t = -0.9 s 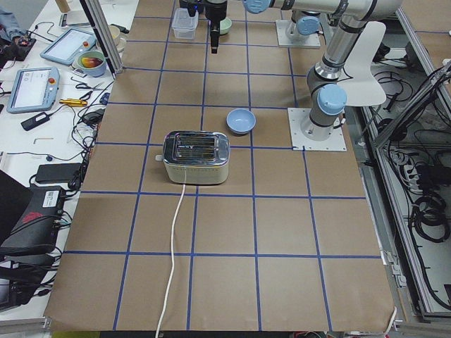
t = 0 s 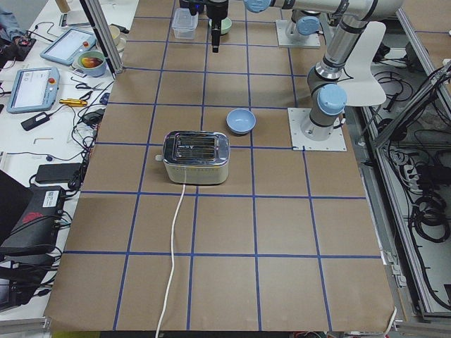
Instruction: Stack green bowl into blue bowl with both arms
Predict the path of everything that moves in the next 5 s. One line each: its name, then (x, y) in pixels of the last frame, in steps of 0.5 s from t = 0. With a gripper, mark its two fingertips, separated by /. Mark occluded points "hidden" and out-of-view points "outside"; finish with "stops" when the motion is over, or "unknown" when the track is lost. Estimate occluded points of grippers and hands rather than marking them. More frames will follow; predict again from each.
blue bowl: (241, 121) (241, 121) (241, 121) (241, 121) (241, 121) (239, 112) (229, 86) (221, 67) (216, 67) (211, 66) (208, 66)
right gripper: (216, 53)/(216, 50) (221, 60)/(221, 57) (229, 79)/(229, 75) (238, 101)/(237, 96) (243, 117)/(242, 112) (237, 105)/(236, 102) (227, 78)/(226, 76) (219, 60)/(218, 57) (213, 57)/(212, 54) (207, 55)/(207, 52) (205, 54)/(205, 50)

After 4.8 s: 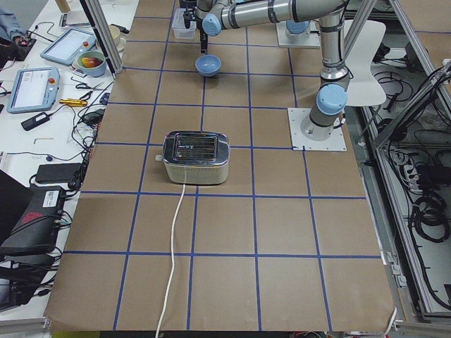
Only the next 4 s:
right gripper: (204, 54)/(204, 50) (208, 54)/(208, 50) (212, 54)/(212, 50) (215, 53)/(215, 51) (212, 52)/(212, 50) (209, 51)/(209, 48) stops
left gripper: (213, 19)/(213, 16) (212, 30)/(212, 27) (211, 41)/(210, 38) (210, 52)/(209, 48) (209, 53)/(208, 50) stops

